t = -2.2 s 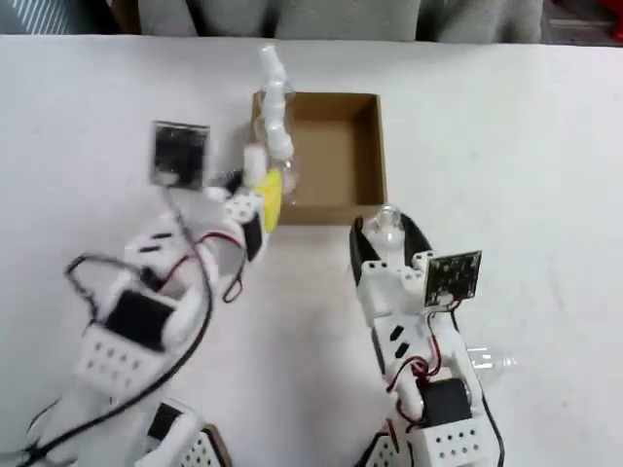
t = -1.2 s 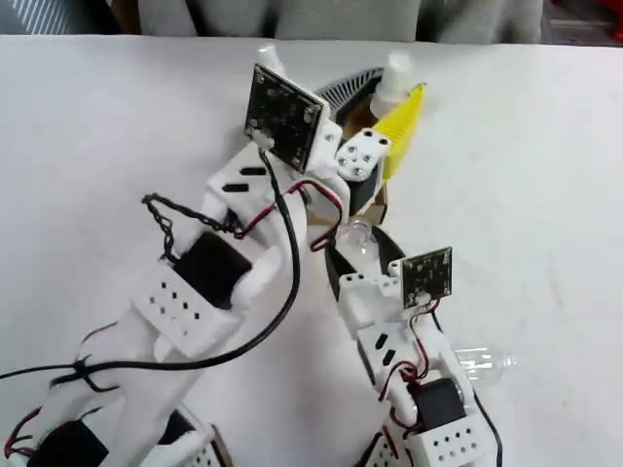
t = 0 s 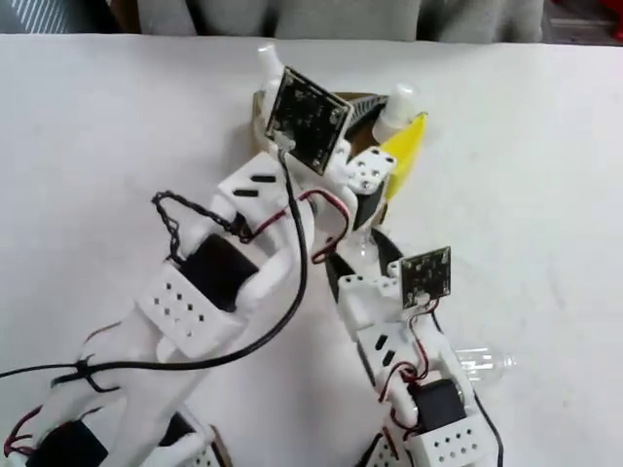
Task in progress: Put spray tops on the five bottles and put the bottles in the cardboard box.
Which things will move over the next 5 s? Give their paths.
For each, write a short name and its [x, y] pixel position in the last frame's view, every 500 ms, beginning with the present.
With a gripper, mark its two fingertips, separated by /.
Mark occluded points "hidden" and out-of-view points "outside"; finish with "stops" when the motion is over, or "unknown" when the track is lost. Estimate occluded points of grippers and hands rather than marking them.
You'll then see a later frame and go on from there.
white spray top: [394, 115] [383, 159] [375, 185] [372, 183] [371, 118] [366, 101] [365, 101] [383, 118] [380, 130] [375, 156] [374, 194]
left gripper: [387, 96]/[426, 113] [375, 145]/[409, 160] [368, 173]/[398, 186] [367, 169]/[398, 183] [364, 98]/[403, 113] [359, 82]/[398, 95] [358, 84]/[395, 95] [378, 98]/[415, 113] [375, 109]/[409, 126] [370, 141]/[400, 156] [367, 181]/[397, 197]

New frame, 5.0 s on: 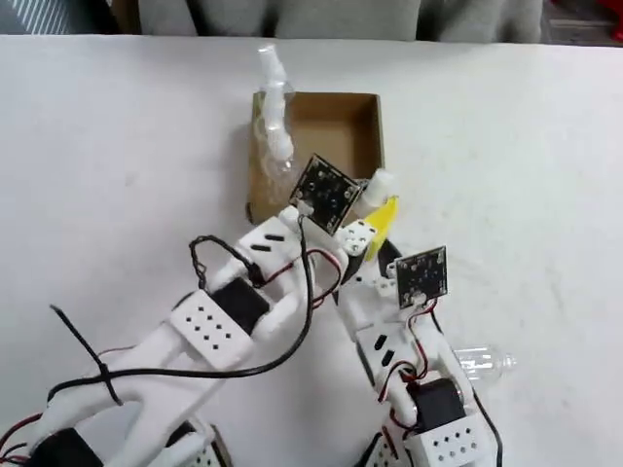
white spray top: [374, 194] [374, 195] [370, 208] [367, 213] [374, 208] [376, 202] [373, 196] [360, 198] [360, 202] [371, 222] [379, 218]
clear plastic bottle: [359, 250] [359, 250] [359, 250] [359, 250] [366, 245] [368, 237] [363, 229] [351, 233] [351, 236] [345, 239] [354, 232]
left gripper: [367, 181]/[397, 197] [367, 183]/[396, 198] [361, 197]/[395, 217] [342, 199]/[380, 220] [316, 221]/[334, 231] [321, 256]/[328, 262] [337, 286]/[345, 295] [335, 288]/[343, 298] [336, 283]/[344, 292] [333, 273]/[340, 282] [340, 279]/[346, 287]
right gripper: [329, 240]/[373, 232] [329, 240]/[373, 232] [329, 240]/[374, 232] [329, 240]/[374, 233] [337, 228]/[384, 222] [337, 215]/[389, 209] [330, 207]/[388, 199] [317, 214]/[378, 202] [317, 217]/[377, 206] [317, 217]/[360, 201] [327, 212]/[371, 199]

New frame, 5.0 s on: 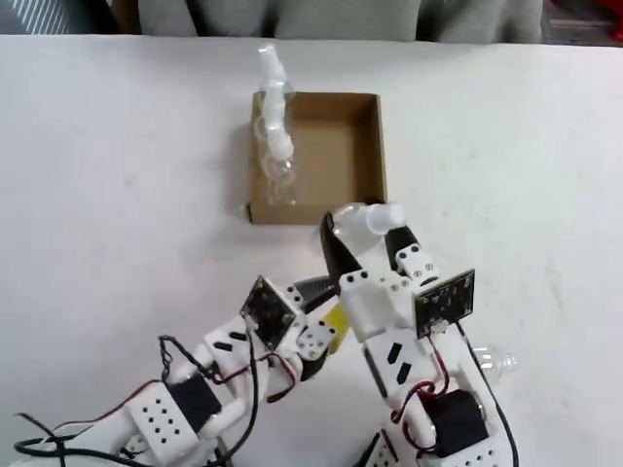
white spray top: [379, 218] [373, 201] [396, 198] hidden hidden hidden hidden hidden hidden hidden hidden
clear plastic bottle: [354, 232] [349, 214] [369, 219] [365, 226] [363, 196] [367, 144] [366, 108] [359, 109] [354, 112] [360, 116] [362, 119]
left gripper: [340, 279]/[346, 287] [326, 256]/[331, 262] [314, 241]/[318, 244] [310, 233]/[313, 237] [300, 238]/[304, 241] [264, 252]/[270, 255] [234, 262]/[239, 265] stops
right gripper: [327, 212]/[371, 199] [322, 198]/[369, 188] [343, 205]/[385, 190] [338, 215]/[378, 198] [337, 186]/[378, 171] [344, 133]/[384, 123] [344, 97]/[386, 87] [336, 86]/[378, 79] [332, 85]/[374, 77] [343, 79]/[383, 73] [349, 78]/[387, 72]

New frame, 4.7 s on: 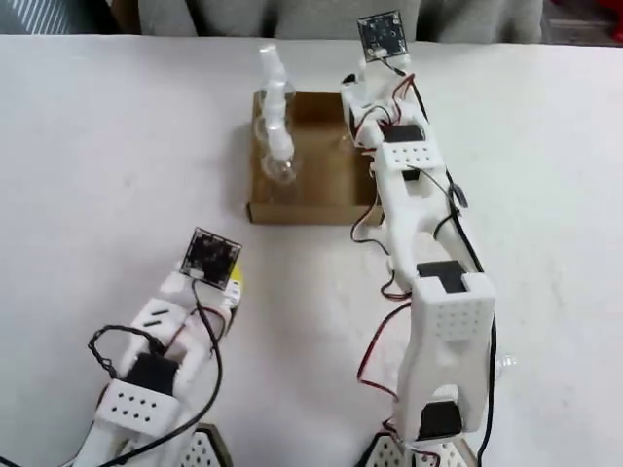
right gripper: [349, 76]/[387, 71] [349, 80]/[386, 72] [345, 79]/[383, 71] [332, 79]/[373, 71] [332, 79]/[373, 71] [333, 79]/[404, 65] [336, 76]/[419, 64] [340, 75]/[433, 63] [357, 92]/[461, 83] [427, 148]/[539, 142] [482, 259]/[559, 263]

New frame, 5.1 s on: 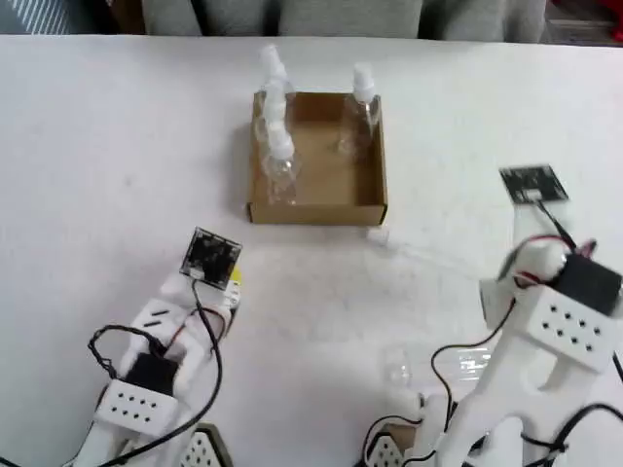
clear plastic bottle: [448, 365] [448, 365] [448, 365] [437, 346] [415, 330] [402, 321] stops
right gripper: [492, 283]/[560, 290] [495, 320]/[552, 327] [498, 357]/[545, 364] [482, 329]/[531, 333] [453, 304]/[503, 307] [435, 290]/[484, 292] [415, 263]/[458, 243] [399, 250]/[430, 224] [390, 245]/[413, 218] [385, 245]/[405, 221] [391, 214]/[404, 197]

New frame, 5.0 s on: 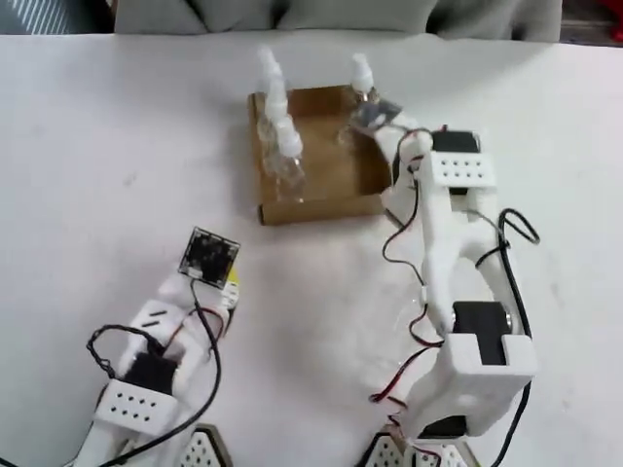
left gripper: [230, 266]/[236, 269] [227, 265]/[233, 268] [226, 265]/[232, 268] [226, 265]/[232, 268] [224, 264]/[230, 266] [221, 259]/[227, 261] [241, 254]/[251, 256] [251, 248]/[271, 250] [262, 258]/[292, 260] [269, 265]/[300, 263] [272, 265]/[302, 260]
right gripper: [391, 214]/[404, 197] [340, 236]/[354, 220] [301, 257]/[318, 241] [271, 276]/[291, 259] [302, 272]/[331, 253] [385, 274]/[420, 260] [432, 290]/[469, 284] [452, 296]/[489, 293] [454, 298]/[491, 296] [453, 298]/[490, 297] [441, 297]/[479, 295]

